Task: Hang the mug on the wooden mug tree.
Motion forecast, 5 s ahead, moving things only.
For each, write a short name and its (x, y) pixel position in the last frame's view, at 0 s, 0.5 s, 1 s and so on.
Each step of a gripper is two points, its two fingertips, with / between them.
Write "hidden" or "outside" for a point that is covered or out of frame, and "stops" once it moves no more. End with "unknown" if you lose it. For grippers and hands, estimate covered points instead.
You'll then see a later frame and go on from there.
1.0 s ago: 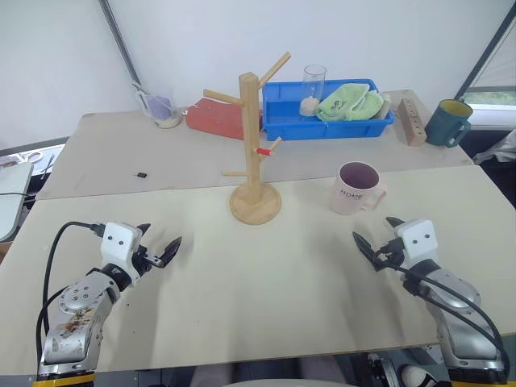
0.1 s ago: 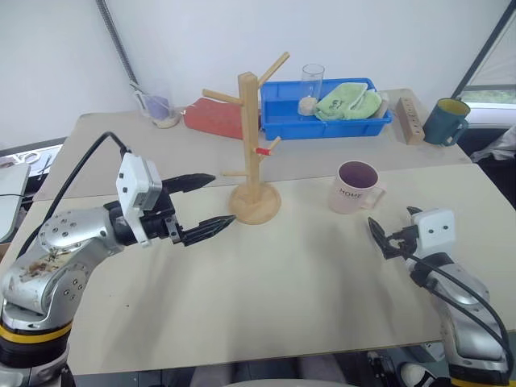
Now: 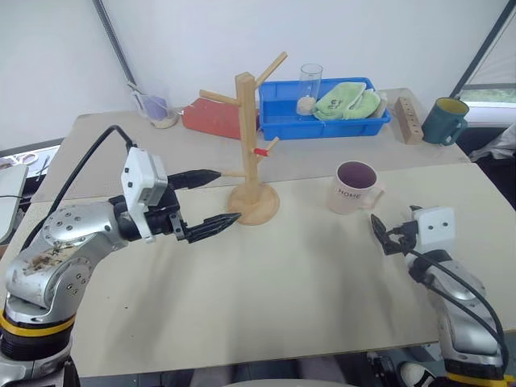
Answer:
pink HOME mug: (356, 188) (356, 188) (356, 188) (356, 188) (352, 196) (325, 170) (278, 182) (267, 183) (258, 180) (253, 181) (246, 184)
left gripper: (222, 173)/(241, 214) (223, 173)/(243, 214) (225, 173)/(245, 213) (226, 172)/(246, 212) (222, 175)/(243, 214) (202, 167)/(226, 202) (188, 160)/(215, 191) stops
right gripper: (372, 214)/(410, 206) (371, 209)/(403, 204) (370, 204)/(396, 202) (369, 199)/(385, 199) (368, 202)/(375, 198) (347, 154)/(348, 147) (290, 157)/(291, 151) (278, 159)/(279, 152) (271, 157)/(272, 149) (267, 161)/(272, 147) (262, 169)/(276, 139)

